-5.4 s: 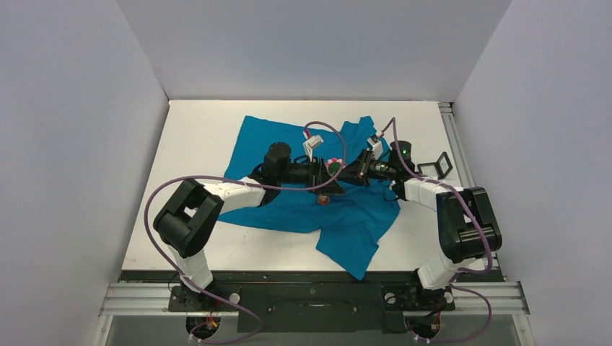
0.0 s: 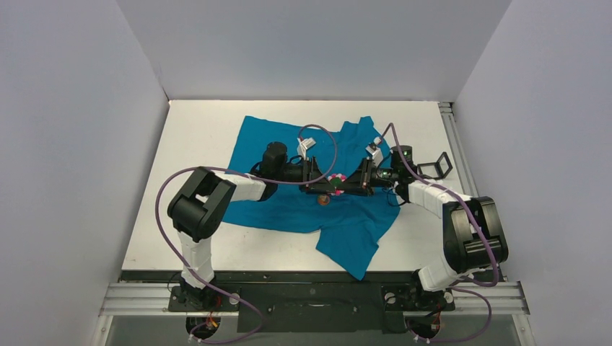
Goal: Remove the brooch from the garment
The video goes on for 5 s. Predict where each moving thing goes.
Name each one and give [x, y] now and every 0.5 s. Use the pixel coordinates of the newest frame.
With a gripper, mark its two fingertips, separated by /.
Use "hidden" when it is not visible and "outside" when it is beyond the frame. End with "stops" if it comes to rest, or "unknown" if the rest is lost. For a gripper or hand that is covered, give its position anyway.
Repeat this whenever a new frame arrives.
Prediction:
pink flower brooch: [337, 184] [336, 185] [335, 186] [334, 187] [333, 188] [332, 188] [331, 189] [330, 190] stops
robot's left gripper: [333, 192]/[336, 190] [310, 180]/[323, 185] [319, 185]/[332, 195] [320, 186]/[333, 196] [321, 186]/[334, 195] [322, 184]/[334, 198] [318, 182]/[326, 206] [322, 188]/[330, 213] [324, 189]/[331, 213] [324, 198]/[329, 216] [320, 192]/[325, 191]
robot's right gripper: [337, 188]/[338, 189] [336, 181]/[337, 183] [334, 185]/[335, 187] [333, 187]/[334, 189] [331, 189]/[332, 190] [331, 194]/[332, 195] [333, 201]/[334, 203] [333, 204]/[334, 205] [334, 208]/[335, 209] [339, 209]/[340, 209] [338, 202]/[339, 203]

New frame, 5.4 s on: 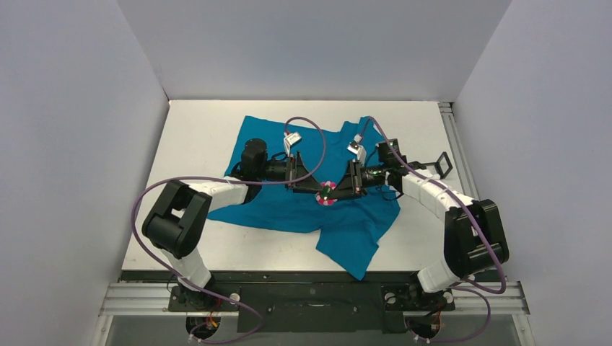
robot's right gripper: [329, 198]/[330, 198] [327, 200]/[328, 201] [327, 199]/[328, 200] [328, 194]/[331, 196] [326, 179]/[330, 183] [323, 175]/[325, 179] [322, 184]/[324, 188] stops

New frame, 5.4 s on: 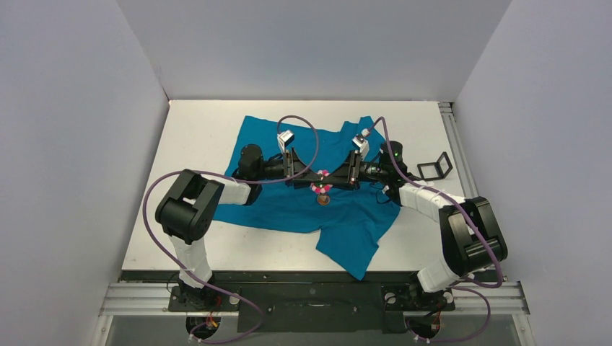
robot's left gripper: [320, 182]/[320, 178] [298, 177]/[306, 173] [324, 192]/[329, 188] [333, 167]/[333, 162] [303, 143]/[319, 141] [300, 180]/[316, 180] [315, 193]/[328, 193] [321, 192]/[327, 191] stops
robot's right gripper: [322, 181]/[323, 183] [332, 174]/[333, 177] [330, 173]/[330, 175] [329, 173]/[330, 175] [330, 181]/[331, 183] [329, 195]/[330, 197] [325, 192]/[326, 194] stops

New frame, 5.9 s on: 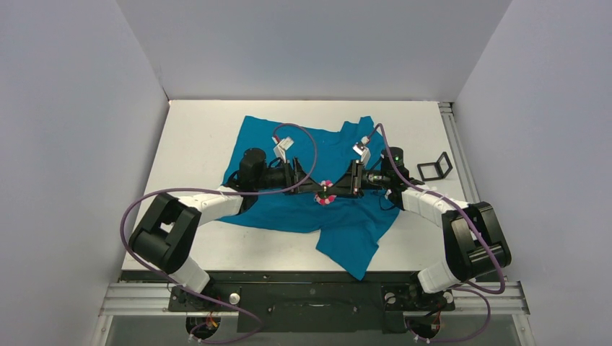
robot's left gripper: [315, 189]/[322, 188] [307, 199]/[318, 203] [318, 196]/[327, 200] [321, 185]/[330, 187] [318, 179]/[325, 178] [314, 181]/[323, 180] [321, 188]/[331, 188] [325, 189]/[333, 190] [325, 191]/[330, 191] [324, 187]/[328, 187] [324, 183]/[326, 183]

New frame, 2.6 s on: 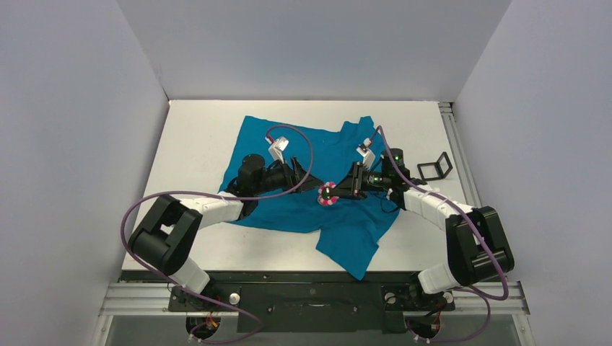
robot's left gripper: [314, 183]/[323, 182] [323, 187]/[332, 188] [325, 190]/[333, 190] [325, 190]/[330, 191] [323, 187]/[327, 186] [324, 183]/[326, 183] [324, 182]/[324, 182] [324, 185]/[325, 185] [319, 187]/[324, 187] [320, 183]/[323, 181] [323, 179]/[324, 177]
robot's right gripper: [330, 193]/[331, 194] [331, 195]/[333, 196] [331, 194]/[333, 195] [331, 192]/[332, 193] [330, 189]/[332, 190] [330, 186]/[331, 188] [329, 186]/[330, 187] [330, 189]/[331, 190] [330, 175]/[331, 177] stops

